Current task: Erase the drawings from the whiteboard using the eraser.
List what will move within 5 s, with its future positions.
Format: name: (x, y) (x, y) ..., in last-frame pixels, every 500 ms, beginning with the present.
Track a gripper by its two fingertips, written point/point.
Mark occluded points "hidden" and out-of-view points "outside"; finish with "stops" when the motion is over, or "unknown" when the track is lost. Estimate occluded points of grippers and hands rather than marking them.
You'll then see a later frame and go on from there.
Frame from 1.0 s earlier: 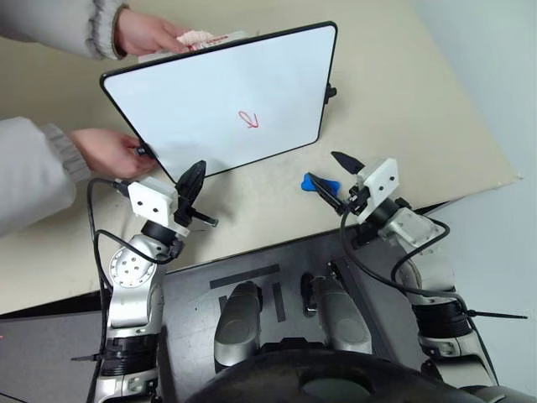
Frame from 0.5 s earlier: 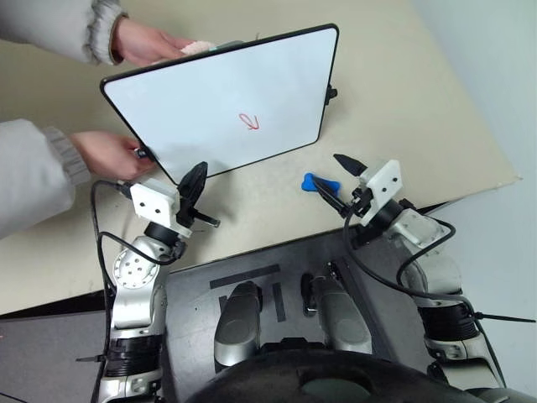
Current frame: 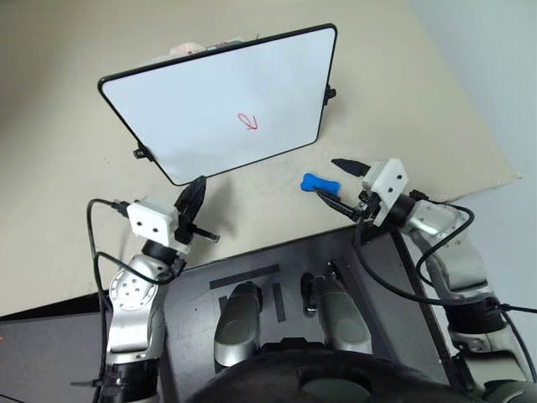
blue bone-shaped eraser: (321, 184) (322, 182) (323, 179) (322, 178) (281, 136) (261, 127) (259, 133) (256, 129) (253, 125) (250, 135) (265, 147)
black-framed whiteboard: (227, 102) (228, 102) (229, 102) (230, 102) (229, 101) (222, 99) (218, 98) (214, 97) (210, 97) (212, 97) (214, 97)
white and pink packet: (197, 59) (197, 59) (197, 59) (197, 59) (197, 59) (191, 59) (188, 59) (185, 58) stops
left gripper: (201, 175)/(206, 177) (207, 177)/(211, 179) (212, 179)/(216, 181) (214, 174)/(219, 176) (216, 174)/(220, 176) (216, 173)/(221, 175) (217, 174)/(221, 175) (217, 175)/(221, 177) (217, 176)/(222, 178) (219, 173)/(223, 174) (221, 167)/(225, 169)
right gripper: (314, 188)/(331, 160) (313, 195)/(325, 167) (312, 201)/(319, 174) (316, 187)/(320, 176) (276, 144)/(278, 136) (259, 136)/(258, 128) (258, 142)/(256, 134) (254, 137)/(252, 130) (251, 133)/(249, 126) (248, 143)/(246, 136) (263, 156)/(262, 148)

